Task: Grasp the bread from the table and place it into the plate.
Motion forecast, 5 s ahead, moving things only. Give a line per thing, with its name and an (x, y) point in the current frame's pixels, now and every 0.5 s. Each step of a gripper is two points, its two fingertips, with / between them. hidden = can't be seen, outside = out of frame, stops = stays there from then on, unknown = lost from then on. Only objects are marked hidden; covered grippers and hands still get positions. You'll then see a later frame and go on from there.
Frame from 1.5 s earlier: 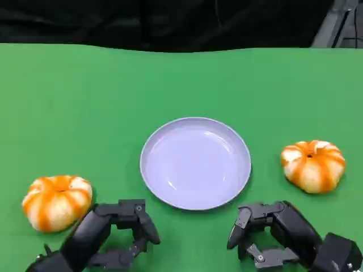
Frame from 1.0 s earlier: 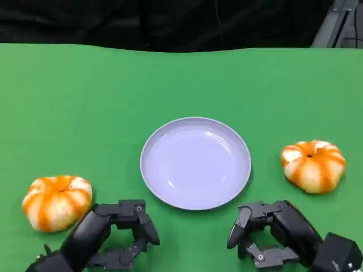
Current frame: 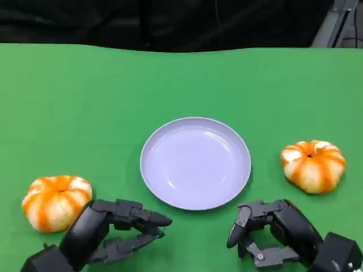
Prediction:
left gripper: (159, 234)/(171, 222) (139, 223)/(145, 190) (119, 212)/(120, 159) (106, 208)/(104, 144) (103, 214)/(102, 152) (95, 217)/(93, 160) (90, 218)/(86, 165) (85, 218)/(80, 169) (81, 217)/(75, 171) (76, 216)/(77, 170) (73, 217)/(79, 174)

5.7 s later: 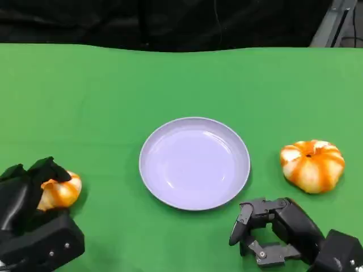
orange striped bread: (49, 192) (48, 191) (52, 190) (56, 190) (60, 188) (64, 182) (76, 173) (99, 158) (123, 149) (144, 145) (163, 142)
left gripper: (68, 211)/(70, 178) (68, 212)/(68, 181) (72, 212)/(73, 182) (76, 211)/(77, 182) (79, 209)/(81, 182) (83, 204)/(85, 178) (94, 197)/(97, 172) (114, 186)/(120, 162) (135, 179)/(143, 156) (154, 176)/(164, 153) (171, 173)/(182, 151)
right gripper: (242, 236)/(231, 244) (242, 236)/(231, 244) (242, 236)/(231, 244) (242, 236)/(231, 244) (242, 236)/(231, 244) (242, 236)/(231, 244) (241, 235)/(229, 244) (239, 235)/(228, 243) (237, 235)/(226, 243) (236, 235)/(225, 244) (235, 236)/(223, 244)

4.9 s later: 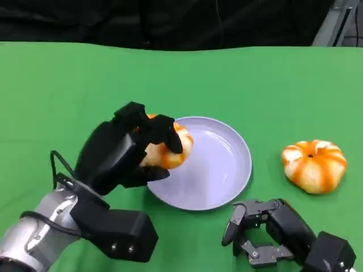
orange striped bread: (161, 142) (174, 143) (181, 147) (189, 151) (195, 157) (198, 168) (201, 179) stops
left gripper: (168, 173)/(180, 151) (181, 172)/(192, 147) (189, 174)/(201, 150) (197, 176)/(210, 153) (203, 179)/(217, 153) (206, 182)/(223, 149) (210, 185)/(228, 145) (204, 171)/(219, 126) (197, 153)/(207, 103) (176, 135)/(181, 83) (144, 133)/(145, 81)
right gripper: (235, 236)/(223, 244) (234, 236)/(222, 245) (231, 237)/(219, 246) (228, 238)/(215, 247) (226, 239)/(213, 249) (225, 240)/(212, 250) (225, 241)/(212, 251) (225, 242)/(212, 252) (226, 242)/(213, 253) stops

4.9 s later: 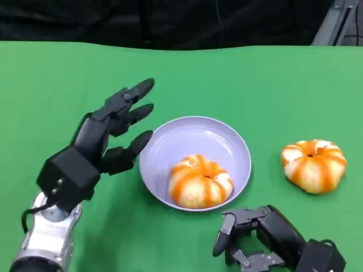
left gripper: (151, 133)/(153, 80) (115, 133)/(115, 84) (88, 151)/(89, 102) (76, 174)/(80, 125) (76, 194)/(80, 146) (97, 208)/(101, 161) (124, 232)/(131, 184) (138, 244)/(148, 196) (137, 243)/(150, 197) (136, 240)/(151, 205) (130, 241)/(146, 234)
right gripper: (227, 244)/(215, 254) (229, 243)/(217, 254) (232, 241)/(220, 250) (235, 239)/(223, 248) (237, 238)/(225, 247) stops

